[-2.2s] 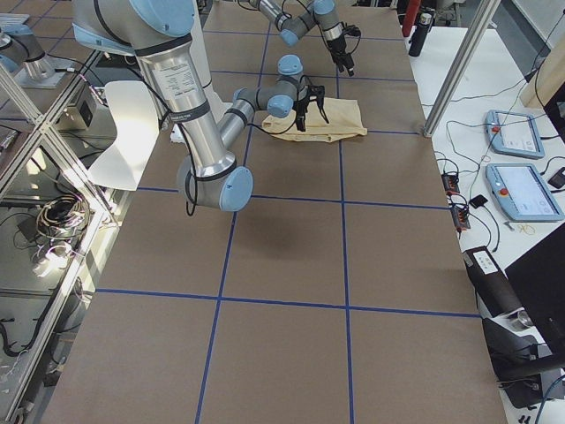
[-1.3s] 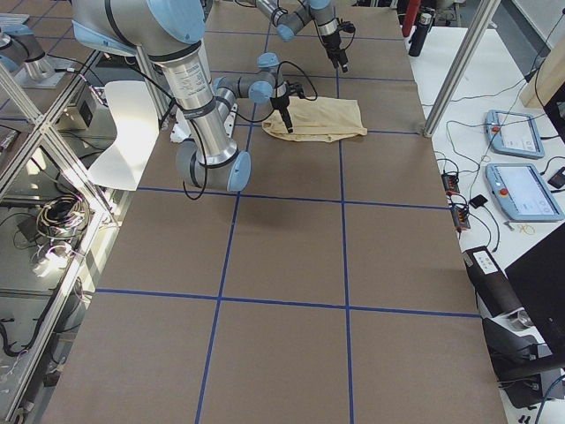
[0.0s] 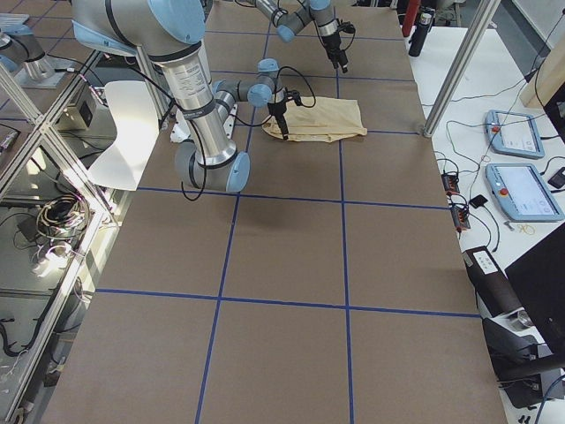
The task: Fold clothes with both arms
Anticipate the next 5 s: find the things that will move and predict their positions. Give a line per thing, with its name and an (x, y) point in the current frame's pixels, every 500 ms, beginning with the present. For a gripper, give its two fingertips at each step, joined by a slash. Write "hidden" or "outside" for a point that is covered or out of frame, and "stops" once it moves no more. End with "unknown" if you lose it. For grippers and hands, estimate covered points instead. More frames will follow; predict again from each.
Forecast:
robot's right gripper: (281, 129)/(286, 139) (281, 132)/(286, 143) (279, 138)/(284, 148) (283, 126)/(288, 137) (299, 121)/(305, 132) (307, 125)/(311, 132) (310, 127)/(313, 132) (310, 129)/(313, 135) (310, 128)/(314, 133) (312, 130)/(315, 135) (315, 135)/(319, 140)

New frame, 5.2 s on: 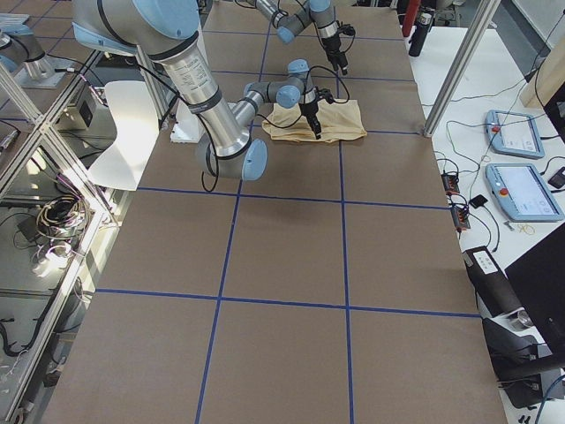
robot's right gripper: (316, 136)/(319, 141) (316, 138)/(319, 143) (315, 141)/(318, 145) (320, 135)/(323, 140) (332, 125)/(336, 130) (334, 129)/(337, 134) (333, 132)/(334, 135) (334, 135)/(334, 135) (335, 143)/(335, 143) (334, 136)/(336, 141) (326, 122)/(327, 139)

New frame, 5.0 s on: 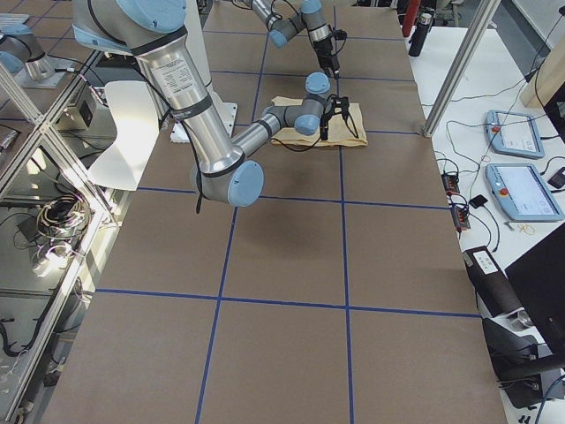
robot's left gripper: (330, 78)/(338, 79) (305, 83)/(313, 82) (285, 93)/(293, 93) (280, 96)/(287, 98) (277, 98)/(285, 100) (277, 100)/(284, 102) stops
robot's right gripper: (326, 121)/(326, 139) (316, 117)/(311, 136) (311, 116)/(305, 135) (311, 116)/(304, 135) (310, 117)/(304, 136) (310, 117)/(304, 136) (310, 117)/(303, 136) (307, 119)/(300, 137) (292, 118)/(283, 134) (283, 117)/(273, 131) (280, 122)/(270, 135)

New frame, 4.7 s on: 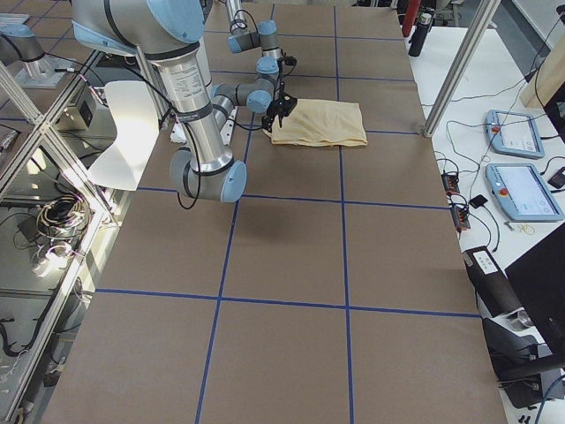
pale yellow shirt: (318, 123) (318, 123) (318, 123) (318, 123) (318, 123) (318, 123) (318, 123) (314, 123) (307, 123) stops
robot's left gripper: (280, 103)/(280, 103) (280, 103)/(280, 103) (280, 103)/(280, 103) (280, 103)/(280, 103) (280, 103)/(280, 104) (280, 104)/(280, 104) (279, 104)/(280, 104) (277, 104)/(277, 104) (260, 105)/(260, 105) (253, 101)/(253, 101) (272, 95)/(273, 95)
robot's right gripper: (281, 119)/(270, 132) (281, 123)/(271, 136) (280, 126)/(270, 138) (280, 127)/(269, 139) (278, 130)/(271, 137) (276, 129)/(273, 133) (275, 131)/(274, 132) (271, 131)/(270, 132) (259, 127)/(258, 128) (260, 120)/(259, 121) (279, 112)/(279, 113)

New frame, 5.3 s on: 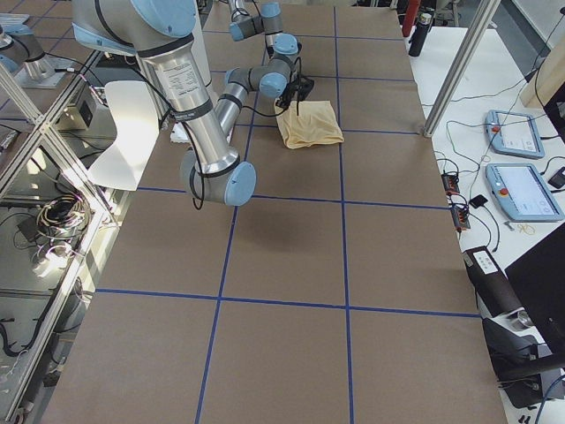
pale yellow shirt: (306, 121) (312, 120) (316, 120) stops
robot's left gripper: (288, 89)/(288, 89) (309, 84)/(309, 84) (318, 93)/(318, 93) (322, 94)/(322, 94) (323, 95)/(324, 96) (324, 95)/(324, 96) (321, 92)/(328, 94) (326, 83)/(335, 85) (330, 63)/(336, 67) (344, 35)/(346, 43) (350, 20)/(350, 29)
robot's right gripper: (291, 108)/(290, 109) (315, 106)/(314, 107) (330, 110)/(329, 111) (333, 117)/(333, 118) (336, 120)/(335, 121) (336, 114)/(335, 115) (338, 112)/(332, 120) (339, 103)/(330, 118) (339, 104)/(333, 119) (347, 128)/(348, 144) (345, 148)/(346, 165)

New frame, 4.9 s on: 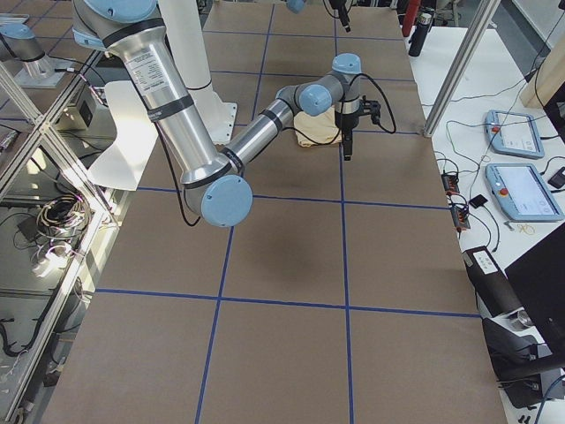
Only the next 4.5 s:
robot's left gripper: (348, 23)/(349, 32) (349, 20)/(350, 29) (347, 11)/(344, 21) outside/(341, 0) outside outside/(319, 0) outside/(313, 2) stops
robot's right gripper: (346, 144)/(347, 161) (349, 163)/(350, 180) (350, 193)/(354, 213) (336, 221)/(342, 245) (327, 229)/(331, 256) (317, 236)/(318, 263) (307, 244)/(307, 272) (307, 253)/(306, 283) (307, 260)/(305, 291) (310, 264)/(307, 295)

